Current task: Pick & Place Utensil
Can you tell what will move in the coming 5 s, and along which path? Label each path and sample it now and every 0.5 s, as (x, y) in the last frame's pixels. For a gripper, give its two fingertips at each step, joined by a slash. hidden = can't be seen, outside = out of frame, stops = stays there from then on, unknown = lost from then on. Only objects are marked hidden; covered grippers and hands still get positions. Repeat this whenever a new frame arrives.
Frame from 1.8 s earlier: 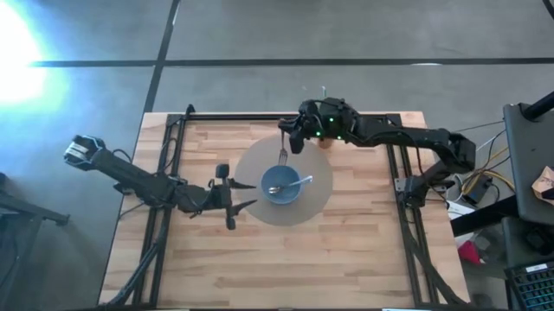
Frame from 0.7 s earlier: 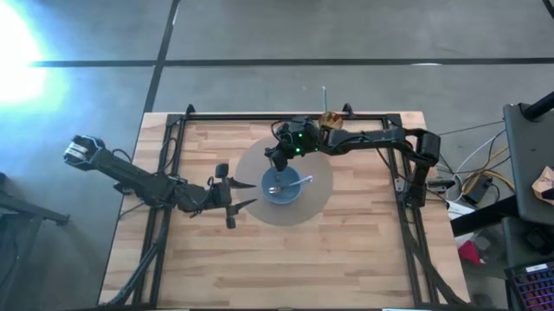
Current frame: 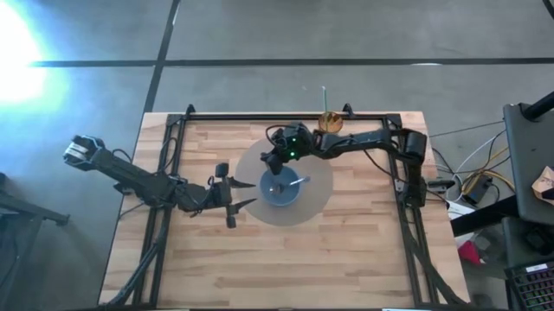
robot's left gripper: (254, 184)/(256, 196) (254, 184)/(256, 196) (254, 184)/(256, 196) (254, 184)/(256, 196) (254, 184)/(256, 196) (254, 184)/(256, 196) (254, 184)/(256, 196) (247, 180)/(247, 192) (232, 177)/(232, 179) (225, 182)/(225, 182) (218, 186)/(218, 186)
robot's right gripper: (261, 159)/(261, 159) (260, 158)/(260, 157) (263, 156)/(263, 156) (265, 156)/(265, 156) (265, 158)/(266, 156) (265, 157)/(267, 154) (266, 157)/(269, 152) (277, 160)/(277, 154) (315, 168)/(314, 161) (342, 166)/(342, 165) (346, 171)/(346, 171)

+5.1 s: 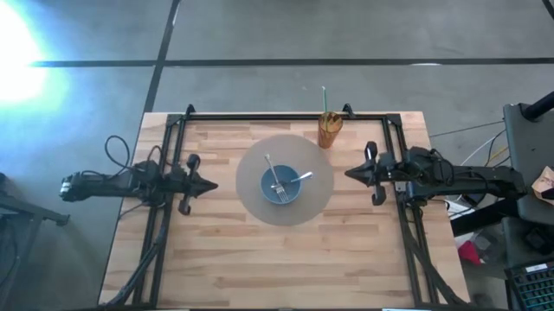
robot's right gripper: (345, 173)/(345, 173) (345, 176)/(345, 176) (360, 171)/(360, 171) (353, 174)/(353, 174) (349, 174)/(349, 174) stops

